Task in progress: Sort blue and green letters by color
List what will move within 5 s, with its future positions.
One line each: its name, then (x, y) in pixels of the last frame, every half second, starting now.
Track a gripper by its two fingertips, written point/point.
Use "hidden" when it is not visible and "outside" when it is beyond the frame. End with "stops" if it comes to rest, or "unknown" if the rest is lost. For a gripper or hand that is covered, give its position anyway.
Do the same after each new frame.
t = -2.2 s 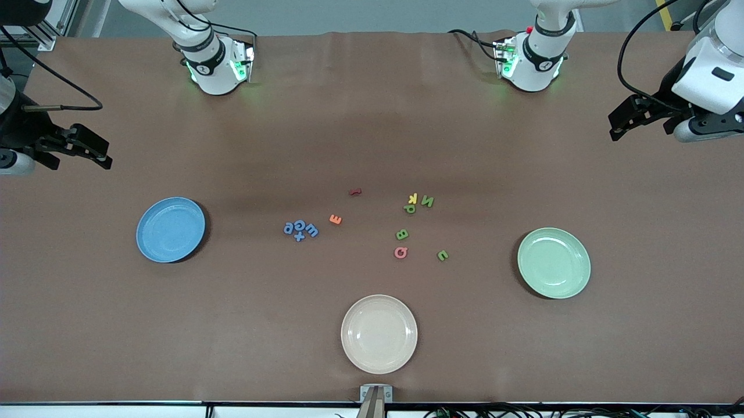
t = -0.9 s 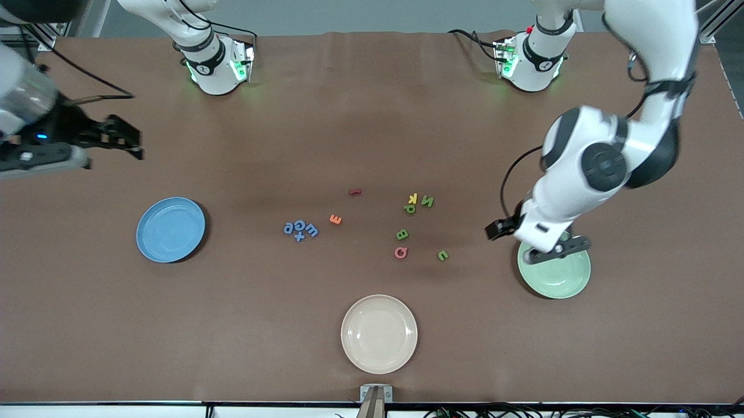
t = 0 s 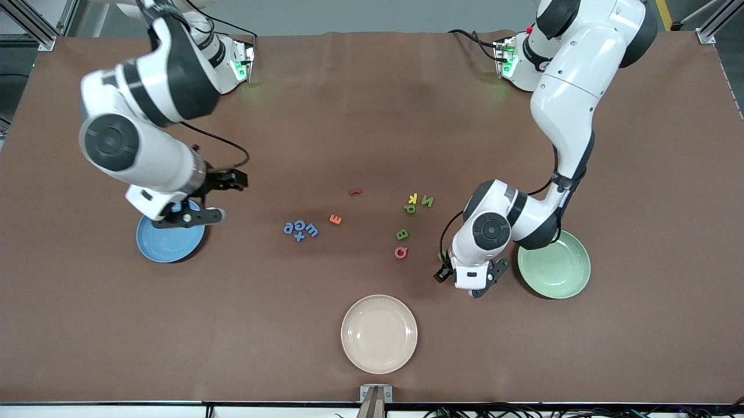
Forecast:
green letter u: (443, 254) hidden hidden hidden hidden hidden (553, 262) (553, 262) (553, 262) hidden hidden
robot's left gripper: (441, 275)/(458, 258) (435, 269)/(448, 253) (442, 262)/(447, 256) (506, 263)/(512, 256) (551, 267)/(557, 261) (533, 268)/(555, 249) (432, 231)/(453, 208) (423, 215)/(434, 190) (424, 212)/(432, 190) (424, 211)/(429, 196) (434, 216)/(439, 206)
robot's right gripper: (201, 191)/(240, 186) (237, 199)/(270, 210) (268, 208)/(285, 233) (271, 218)/(281, 246) (278, 217)/(287, 245) (280, 214)/(289, 239) (282, 217)/(289, 238) (283, 217)/(291, 237) (289, 215)/(296, 235) (290, 221)/(296, 233) (286, 227)/(289, 233)

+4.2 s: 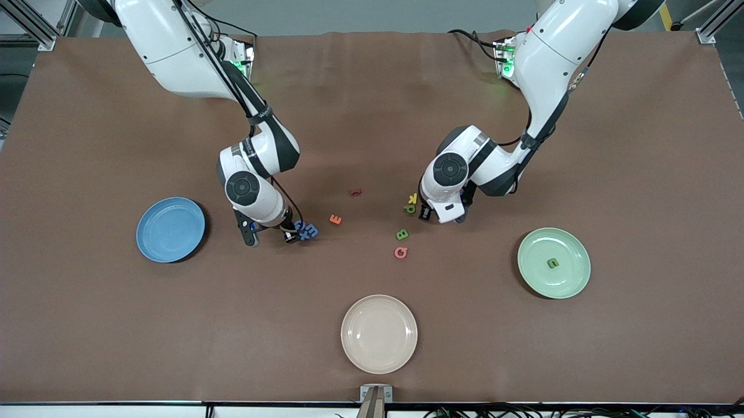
robot's left gripper: (423, 212)/(430, 193) (426, 210)/(430, 200) (454, 227)/(459, 216) (536, 258)/(543, 248) (555, 261)/(563, 252) (542, 271)/(563, 248) (474, 254)/(496, 234) (420, 228)/(441, 215) (403, 219)/(421, 212) (402, 216)/(418, 210) (406, 208)/(415, 205)
robot's right gripper: (289, 217)/(296, 235) (289, 224)/(293, 233) (282, 230)/(284, 233) (267, 228)/(272, 235) (263, 223)/(274, 238) (265, 226)/(275, 240) (265, 226)/(276, 240) (266, 227)/(276, 241) (267, 229)/(275, 240) (267, 231)/(274, 240) (222, 220)/(232, 227)

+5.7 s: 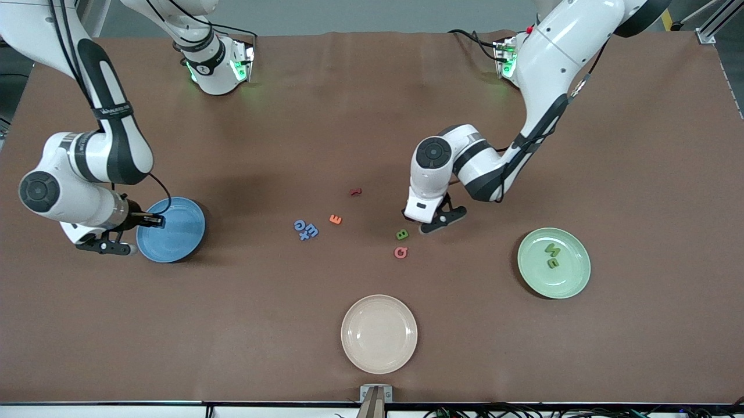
robot's left gripper: (419, 219)/(427, 215) (453, 235)/(462, 230) (502, 250)/(511, 245) (540, 258)/(550, 252) (565, 260)/(575, 255) (551, 265)/(570, 254) (478, 257)/(504, 241) (418, 239)/(440, 229) (398, 234)/(417, 224) (393, 231)/(410, 223) (396, 232)/(406, 226)
robot's right gripper: (151, 223)/(164, 225) (149, 228)/(162, 229) (145, 229)/(176, 229) (203, 221)/(234, 224) (249, 217)/(275, 228) (270, 210)/(284, 233) (280, 205)/(284, 233) (298, 204)/(299, 231) (299, 208)/(299, 232) (299, 212)/(299, 236) (300, 216)/(301, 236)

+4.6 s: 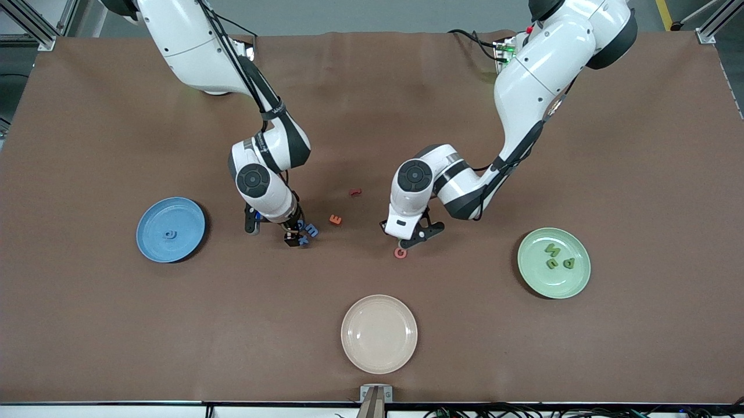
blue capital G: (300, 226) (300, 226) (300, 226) (294, 228) (244, 225) (199, 224) (183, 228) (183, 231) hidden hidden (183, 231)
robot's left gripper: (393, 231)/(410, 223) (398, 232)/(405, 228) (406, 238)/(410, 236) (397, 239)/(413, 229) (406, 247)/(421, 236) (405, 250)/(420, 239) (408, 251)/(417, 244) (435, 256)/(444, 248) (525, 264)/(537, 256) (586, 254)/(599, 248) (575, 258)/(587, 253)
robot's right gripper: (300, 213)/(300, 237) (300, 216)/(301, 236) (301, 221)/(301, 233) (294, 225)/(294, 235) (249, 221)/(253, 231) (191, 219)/(198, 227) (161, 226)/(170, 231) (156, 222)/(175, 231) (178, 222)/(203, 235) (227, 231)/(254, 244) (273, 235)/(301, 244)

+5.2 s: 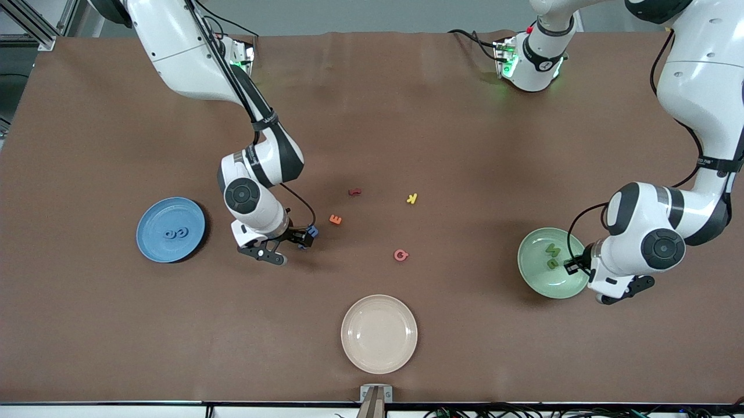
blue letter x: (302, 244) (302, 244) (302, 244) (302, 244) (299, 246) (278, 244) (222, 232) (181, 222) (171, 221) (181, 222) hidden
robot's left gripper: (571, 265)/(582, 259) (561, 262)/(572, 256) (562, 275)/(592, 260) (605, 258)/(641, 238) (606, 216)/(651, 198) (635, 165)/(685, 157) (618, 141)/(669, 135) (624, 134)/(674, 127) (621, 142)/(670, 135) (618, 154)/(667, 147) (622, 153)/(671, 146)
robot's right gripper: (279, 235)/(307, 244) (292, 237)/(314, 243) (296, 238)/(314, 243) (300, 240)/(313, 243) (302, 243)/(310, 244) (280, 241)/(288, 243) (220, 227)/(229, 227) (177, 220)/(186, 219) (167, 217)/(177, 215) (165, 218)/(189, 214) (219, 213)/(242, 219)

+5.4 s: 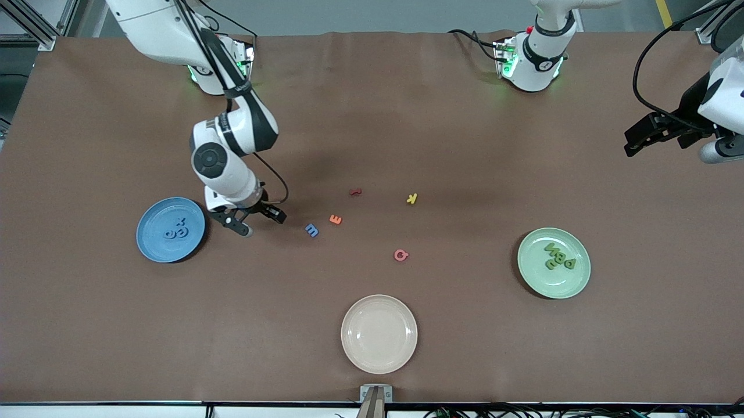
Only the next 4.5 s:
blue letter m: (312, 230) (312, 230) hidden hidden hidden hidden hidden hidden hidden (170, 225)
robot's right gripper: (259, 209)/(280, 220) (295, 210)/(309, 228) (308, 218)/(321, 236) (311, 222)/(320, 235) (312, 225)/(320, 234) (273, 226)/(283, 233) (198, 221)/(210, 225) (149, 224)/(162, 224) (148, 225)/(160, 223) (160, 221)/(176, 218)

